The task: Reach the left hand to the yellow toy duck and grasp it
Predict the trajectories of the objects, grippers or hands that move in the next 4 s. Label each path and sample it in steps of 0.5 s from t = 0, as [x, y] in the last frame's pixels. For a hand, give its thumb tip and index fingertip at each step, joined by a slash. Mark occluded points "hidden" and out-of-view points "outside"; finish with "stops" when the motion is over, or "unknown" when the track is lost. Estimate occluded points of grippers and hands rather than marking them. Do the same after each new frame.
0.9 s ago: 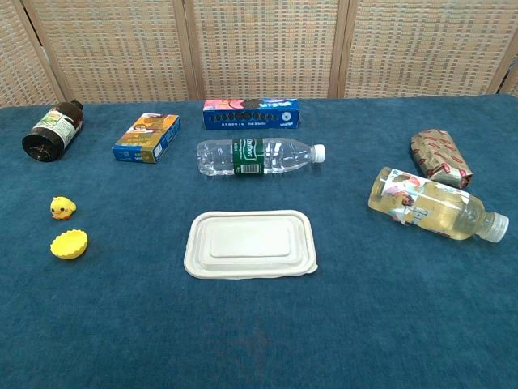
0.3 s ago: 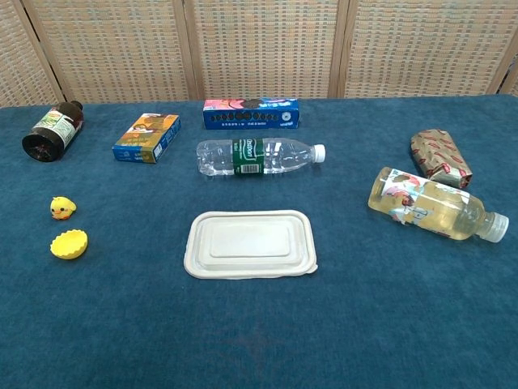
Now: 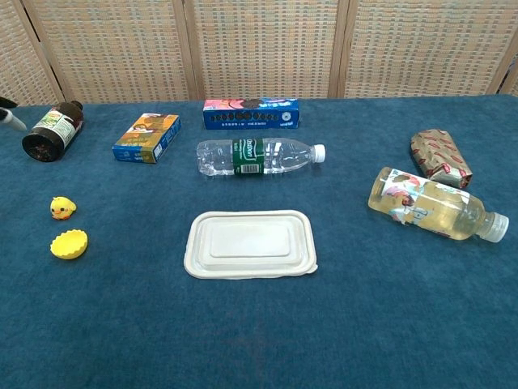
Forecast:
yellow toy duck: [62, 208] [62, 208] [62, 208] [65, 208] [65, 198] [60, 201] [67, 235] [71, 238] [70, 241]
left hand: [0, 177]/[26, 129] [38, 216]/[60, 178] [49, 216]/[62, 191] [56, 215]/[66, 194] [58, 205]/[67, 185] [49, 209]/[61, 187] [56, 242]/[70, 220] [61, 245]/[74, 223] [52, 252]/[99, 169]

